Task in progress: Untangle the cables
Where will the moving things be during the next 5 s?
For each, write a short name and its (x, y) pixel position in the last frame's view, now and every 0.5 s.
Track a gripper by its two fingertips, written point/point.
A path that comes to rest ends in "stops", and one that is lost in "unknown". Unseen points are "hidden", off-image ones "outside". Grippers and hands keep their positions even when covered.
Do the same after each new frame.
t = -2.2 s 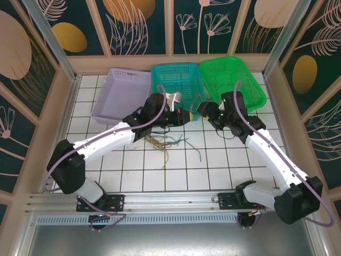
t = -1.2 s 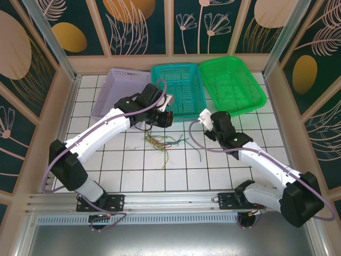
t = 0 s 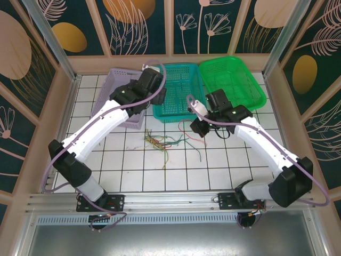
red cable: (188, 131) (181, 101) (174, 86) stops
green cable: (184, 143) (184, 143) (184, 143) (184, 143) (184, 143) (183, 141) (193, 134) (209, 121) (211, 108) (204, 109) (193, 114)
yellow cable: (160, 148) (160, 148) (160, 148) (160, 148) (160, 148) (159, 149) (152, 152) (148, 154) (153, 149) (156, 146) (156, 146)
tangled bundle of colored cables: (159, 142) (159, 142) (159, 142) (159, 143) (159, 143) (158, 144) (150, 148) (147, 149) (152, 144) (154, 142) (154, 142)
robot's left gripper: (138, 86)/(158, 91) (138, 89)/(156, 88) (141, 104)/(156, 100) (143, 132)/(155, 125) (149, 149)/(158, 139) (152, 145)/(154, 143) (144, 142)/(145, 141) (139, 150)/(140, 149) (145, 138)/(152, 128) (152, 121)/(152, 105) (153, 113)/(148, 98)
robot's right gripper: (192, 127)/(192, 127) (190, 103)/(190, 103) (183, 88)/(189, 92) (197, 101)/(203, 105) (191, 151)/(201, 149) (196, 148)/(197, 148) (211, 133)/(211, 133) (230, 118)/(230, 118) (224, 106)/(224, 107) (208, 105)/(208, 105) (201, 112)/(201, 112)

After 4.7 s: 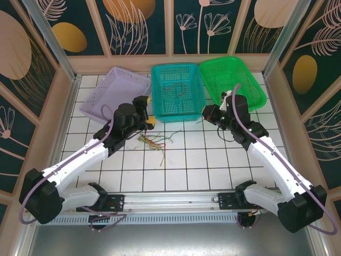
green cable: (201, 113) (188, 116) (175, 117) (161, 115) (159, 116) (159, 116) (187, 109) (243, 59) (236, 84) (230, 91) (235, 91)
robot's left gripper: (153, 116)/(149, 99) (154, 111)/(149, 96) (137, 95)/(137, 94) (130, 78)/(131, 77) (132, 73)/(132, 72) (137, 68)/(138, 67) (137, 63)/(144, 58) (128, 75)/(137, 66) (143, 101)/(152, 93) (140, 110)/(149, 101) (136, 141)/(145, 130)
robot's right gripper: (204, 110)/(204, 110) (198, 114)/(198, 114) (196, 120)/(196, 120) (180, 139)/(180, 139) (174, 142)/(174, 142) (169, 145)/(170, 145) (189, 126)/(189, 126) (240, 84)/(240, 84) (239, 99)/(239, 99) (233, 91)/(242, 96) (204, 112)/(212, 114)

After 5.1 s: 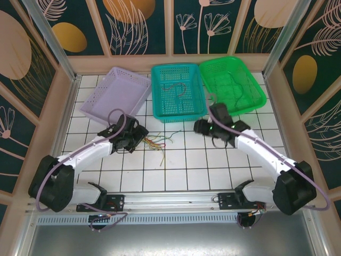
yellow cable: (156, 146) (157, 148) (163, 146) (165, 141) (167, 137) (169, 136) (172, 136) (177, 139) (177, 140) (174, 142) (170, 138)
tangled bundle of colored cables: (154, 142) (155, 143) (161, 141) (167, 138) (170, 136) (171, 134) (173, 134) (178, 137) (178, 139) (174, 139) (167, 133)
robot's left gripper: (137, 144)/(146, 134) (149, 143)/(150, 143) (156, 141)/(157, 140) (161, 137)/(161, 137) (165, 134)/(166, 134) (166, 134)/(166, 134) (159, 132)/(163, 131) (158, 133)/(163, 132) (160, 131)/(168, 126) (168, 132)/(171, 132) (162, 116)/(163, 115)
robot's right gripper: (197, 126)/(205, 128) (188, 137)/(195, 140) (185, 138)/(191, 141) (174, 134)/(179, 135) (171, 131)/(177, 130) (174, 131)/(175, 131) (179, 132)/(179, 132) (182, 134)/(183, 134) (183, 135)/(183, 135) (176, 139)/(177, 139) (195, 128)/(203, 130)

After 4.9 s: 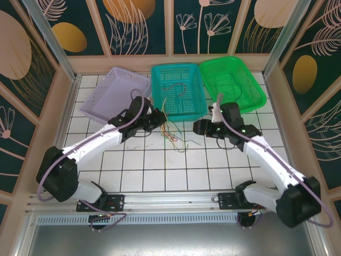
yellow cable: (170, 137) (168, 143) (166, 150) (164, 153) (165, 140) (166, 127) (174, 115) (175, 111) (174, 113) (174, 116) (174, 118)
tangled bundle of colored cables: (169, 131) (158, 138) (148, 145) (140, 151) (143, 153) (146, 154) (159, 147) (162, 145) stops
robot's left gripper: (164, 119)/(165, 118) (156, 109)/(157, 108) (138, 130)/(139, 129) (128, 142)/(129, 141) (128, 146)/(129, 145) (137, 144)/(138, 144) (146, 139)/(154, 133) (156, 114)/(162, 112) (169, 113)/(174, 114) (167, 116)/(171, 118) (168, 119)/(171, 120)
robot's right gripper: (193, 128)/(200, 129) (196, 142)/(200, 149) (182, 149)/(188, 153) (184, 156)/(189, 159) (182, 155)/(182, 156) (185, 130)/(185, 130) (196, 112)/(197, 112) (195, 108)/(195, 108) (190, 113)/(190, 113) stops

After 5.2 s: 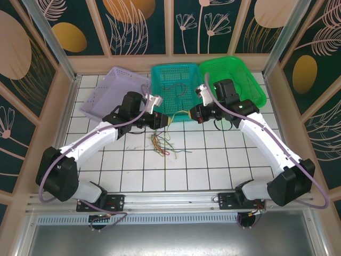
yellow cable: (174, 118) (174, 116) (160, 108) (150, 105) (144, 111) (136, 108) (123, 97) (114, 96) (115, 107) (120, 107) (125, 107)
purple plastic basket: (116, 99) (116, 99) (116, 99) (116, 99) (116, 99) (116, 99) (116, 99) (116, 99) (116, 99) (118, 100) (124, 102)
robot's left gripper: (168, 120)/(170, 120) (166, 115)/(166, 115) (143, 106)/(144, 106) (127, 92)/(127, 92) (119, 89)/(119, 89) (99, 86)/(106, 77) (75, 98)/(86, 87) (79, 107)/(89, 97) (94, 106)/(99, 102) (125, 118)/(128, 116) (143, 115)/(145, 113)
robot's right gripper: (190, 114)/(190, 114) (189, 113)/(189, 113) (178, 102)/(178, 102) (168, 115)/(168, 115) (164, 123)/(164, 122) (135, 94)/(135, 94) (126, 76)/(127, 76) (114, 95)/(123, 95) (127, 92)/(135, 92) (156, 96)/(164, 97) (165, 99)/(172, 100)

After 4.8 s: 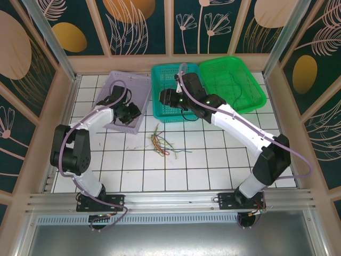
tangled bundle of colored cables: (162, 145) (162, 145) (162, 145) (163, 145) (165, 146) (170, 147) (176, 148) (176, 147) (175, 143) (189, 139) (198, 139)
robot's left gripper: (137, 116)/(139, 115) (149, 113)/(150, 112) (134, 109)/(139, 105) (133, 139)/(138, 133) (147, 140)/(151, 134) (165, 141)/(167, 137) (166, 137)/(166, 137) (163, 135)/(164, 135) (149, 127)/(149, 127) (138, 114)/(138, 113) (135, 109)/(136, 109)
robot's right gripper: (162, 96)/(170, 97) (171, 107)/(178, 108) (167, 151)/(175, 147) (159, 153)/(166, 148) (173, 158)/(174, 158) (175, 158)/(176, 158) (176, 157)/(176, 157) (178, 156)/(178, 156) (181, 154)/(181, 154) (194, 145)/(194, 145) (204, 148)/(204, 148)

